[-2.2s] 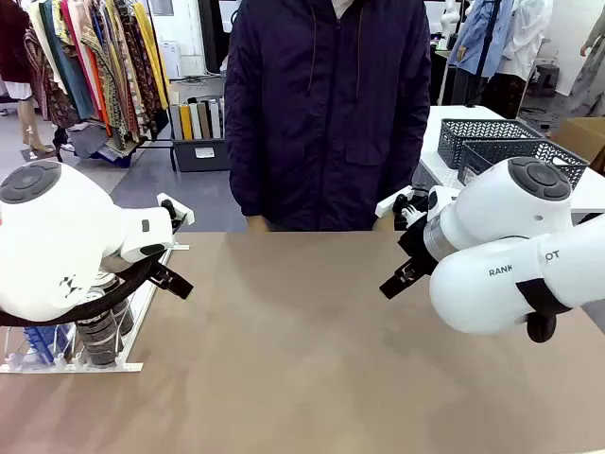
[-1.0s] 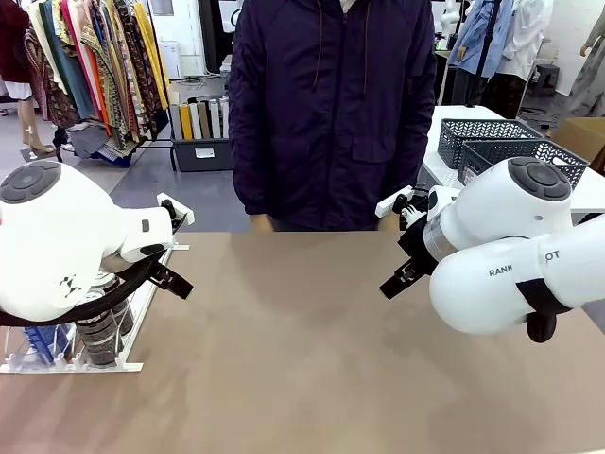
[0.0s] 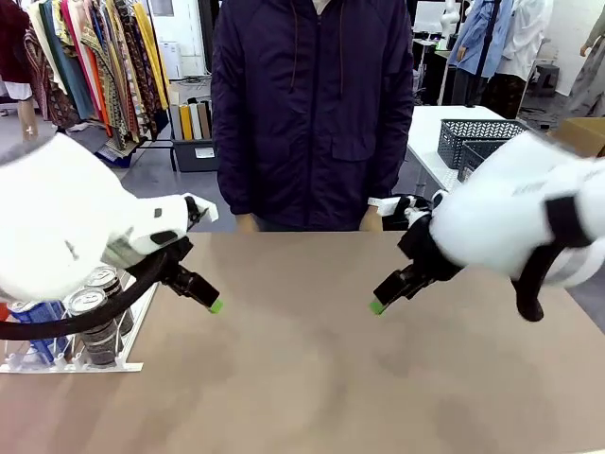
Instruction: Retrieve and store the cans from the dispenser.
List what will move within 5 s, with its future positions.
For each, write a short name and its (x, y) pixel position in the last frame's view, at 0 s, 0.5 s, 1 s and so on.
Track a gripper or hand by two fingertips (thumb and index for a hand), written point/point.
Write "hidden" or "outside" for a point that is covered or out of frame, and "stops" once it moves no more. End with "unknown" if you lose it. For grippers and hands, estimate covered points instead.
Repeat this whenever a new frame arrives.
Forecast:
dark gray plastic basket: (523, 171) (523, 171) (523, 171) (524, 172) (530, 178) (505, 222) (462, 267) (470, 275) stops
hand on the left: (259, 237)/(251, 249) (264, 236)/(258, 249) (350, 218)/(347, 230) (462, 183)/(468, 197) (490, 163)/(511, 179) (446, 182)/(457, 204) (400, 205)/(395, 229) (368, 206)/(371, 223) (277, 226)/(274, 237) (239, 237)/(233, 249) (240, 239)/(233, 250)
hand on the right: (360, 232)/(367, 243) (361, 228)/(368, 236) (404, 200)/(409, 207) (457, 156)/(458, 165) (470, 149)/(479, 148) (472, 177)/(486, 175) (471, 213)/(480, 209) (446, 209)/(455, 209) (373, 223)/(382, 230) (347, 232)/(354, 244) (351, 234)/(358, 245)
robot's left gripper: (213, 307)/(182, 288) (139, 242)/(114, 252) outside outside outside outside (61, 257)/(8, 264) (70, 265)/(19, 268) (97, 293)/(47, 293) (112, 323)/(63, 323) (117, 322)/(68, 323)
robot's right gripper: (408, 295)/(377, 308) (461, 254)/(452, 230) outside outside stops

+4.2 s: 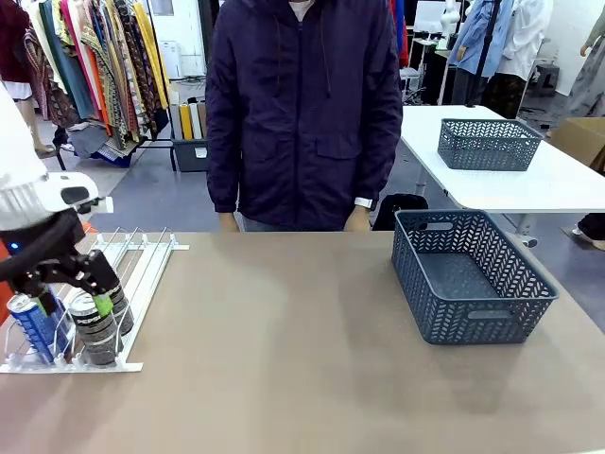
black Pepsi can: (95, 327) (95, 327) (95, 327) (95, 327) (92, 321) (74, 292) (54, 243) (54, 242) (151, 261) (269, 315) (295, 330)
black Pepsi can: (110, 302) (110, 302) (110, 302) (110, 302) (109, 302) (108, 306) (98, 323) stops
hand on the left: (239, 236)/(233, 248) (240, 238)/(233, 249) (240, 240)/(233, 251) (238, 243)/(233, 254) (239, 244)/(233, 256) (241, 240)/(234, 251) (243, 238)/(237, 249) (248, 237)/(241, 249) (271, 236)/(264, 247) outside outside
hand on the right: (345, 232)/(353, 243) (349, 233)/(356, 244) (352, 234)/(359, 245) (356, 236)/(362, 248) (360, 238)/(366, 250) (359, 230)/(369, 240) (357, 227)/(366, 238) (356, 230)/(364, 241) (372, 230)/(378, 241) stops
robot's left gripper: (104, 309)/(54, 309) (115, 326)/(66, 327) (118, 321)/(69, 322) (111, 318)/(76, 317) (110, 318)/(77, 317) (96, 293)/(61, 292) (67, 226)/(26, 225) (70, 235)/(30, 233) (142, 250)/(108, 247) (298, 310)/(269, 301) (312, 329)/(283, 316)

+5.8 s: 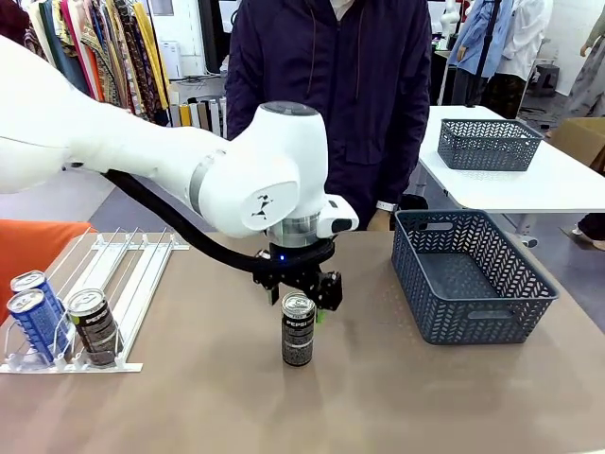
black Pepsi can: (298, 329) (298, 329) (307, 318) (323, 299) (355, 280) (412, 261) (458, 246) stops
hand on the left: outside (332, 212)/(335, 225) (336, 227)/(334, 242) (343, 252)/(332, 270) (367, 260)/(357, 279) (416, 241)/(422, 257) (432, 223)/(445, 237) (321, 213)/(314, 227) (249, 231)/(241, 242) (236, 235)/(230, 246) (231, 239)/(224, 251)
hand on the right: (368, 233)/(373, 244) (369, 233)/(375, 245) (374, 232)/(380, 243) (381, 228)/(387, 239) (385, 226)/(390, 236) outside outside (394, 232)/(400, 242) (352, 234)/(358, 245) stops
robot's left gripper: (318, 322)/(278, 304) (277, 249)/(231, 242) (39, 200)/(31, 232) outside outside outside outside (72, 282)/(22, 297) (112, 296)/(58, 308) (113, 300)/(60, 308) (114, 306)/(62, 311)

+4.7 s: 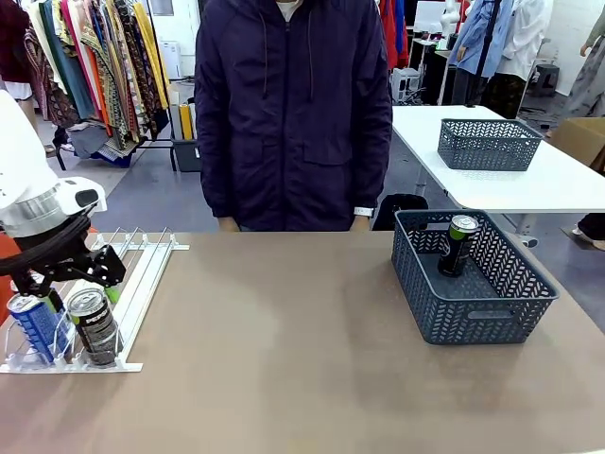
black Pepsi can: (95, 327) (95, 327) (95, 327) (95, 327) (89, 302) (81, 265) (80, 250) (157, 251) (256, 262) (298, 285) (303, 290)
hand on the left: (239, 236)/(233, 248) (225, 241)/(218, 253) (248, 242)/(241, 253) (273, 239)/(267, 251) (289, 235)/(282, 247) (288, 233)/(282, 245) (279, 233)/(273, 245) (274, 236)/(267, 247) (276, 236)/(269, 248) (280, 235)/(273, 248) (281, 235)/(273, 248)
hand on the right: (351, 236)/(356, 248) (354, 235)/(359, 246) (363, 232)/(369, 244) (382, 231)/(388, 242) (396, 229)/(402, 241) (393, 229)/(399, 241) (378, 231)/(384, 242) (378, 229)/(384, 238) (381, 228)/(387, 239) stops
robot's left gripper: (114, 301)/(62, 307) (116, 309)/(64, 314) (116, 311)/(68, 315) (110, 313)/(76, 316) (109, 303)/(75, 306) (93, 225)/(54, 225) (98, 240)/(60, 239) (136, 241)/(102, 239) (285, 259)/(258, 247) (319, 290)/(295, 276) (319, 289)/(295, 275)

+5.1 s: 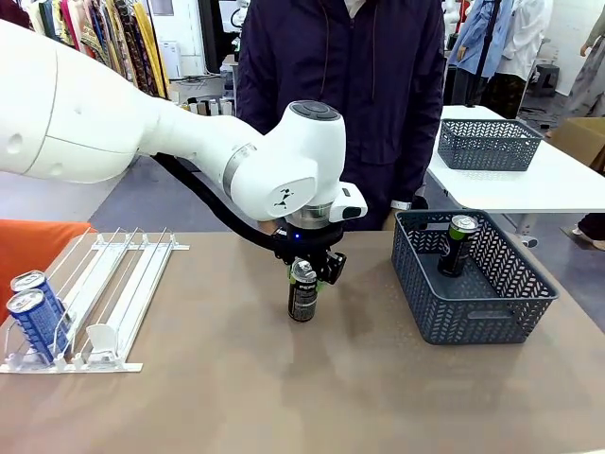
black Pepsi can: (302, 290) (302, 288) (302, 287) (307, 285) (325, 278) (400, 254) (430, 246) stops
hand on the left: (281, 235)/(273, 248) (281, 232)/(274, 246) (295, 230)/(287, 244) (310, 245)/(299, 263) (336, 253)/(325, 272) (404, 230)/(412, 243) (430, 218)/(444, 226) (327, 201)/(322, 212) (264, 232)/(257, 243) (284, 233)/(277, 245) (333, 223)/(326, 240)
hand on the right: (383, 230)/(389, 241) (382, 230)/(388, 241) (381, 230)/(387, 242) (385, 229)/(391, 240) (388, 228)/(394, 239) (387, 228)/(393, 239) (383, 228)/(389, 239) (370, 231)/(376, 242) (366, 232)/(373, 243) (375, 229)/(382, 236) (401, 222)/(412, 225)
robot's left gripper: (319, 289)/(294, 275) (318, 278)/(282, 259) (297, 222)/(254, 208) (179, 209)/(146, 228) (105, 196)/(101, 234) (104, 198)/(98, 235) (103, 196)/(97, 234) (103, 196)/(97, 234) (66, 219)/(33, 236) outside outside

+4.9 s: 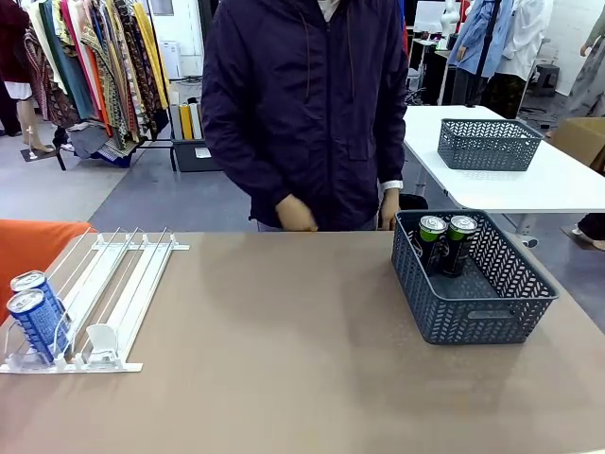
dark gray plastic basket: (470, 275) (470, 275) (483, 256) (518, 208) (518, 179) (534, 173) stops
black Pepsi can: (458, 246) (458, 246) (467, 231) (490, 193) (487, 169) (505, 165) stops
black Pepsi can: (429, 246) (429, 246) (443, 232) (478, 199) (490, 178) (512, 172) stops
blue Pocari Sweat can: (40, 326) (40, 326) (40, 326) (40, 326) (40, 326) (40, 326) (42, 326) (43, 326) (26, 312) hidden hidden
blue Pocari Sweat can: (43, 305) (43, 305) (43, 305) (43, 305) (43, 305) (43, 305) (43, 305) (43, 305) (40, 305) (35, 314) (30, 323)
hand on the left: (317, 228)/(311, 240) (398, 205)/(388, 241) (422, 209)/(426, 233) (467, 180)/(485, 200) (490, 166)/(511, 179) (515, 165)/(535, 175) (435, 201)/(430, 217) (278, 235)/(271, 246) (249, 236)/(242, 248) (247, 238)/(240, 250) (245, 240)/(238, 252)
hand on the right: (384, 226)/(392, 229) (472, 204)/(493, 210) (471, 202)/(485, 197) (470, 168)/(481, 164) (461, 148)/(466, 146) (475, 143)/(482, 142) (435, 194)/(441, 192) (396, 229)/(406, 237) (341, 231)/(349, 242) (349, 230)/(356, 241) (356, 230)/(364, 241)
robot's left gripper: outside outside outside (29, 285)/outside (58, 307)/(0, 314) (66, 318)/(9, 326) (61, 317)/(20, 323) (57, 318)/(23, 323) (40, 303)/(4, 308) outside outside

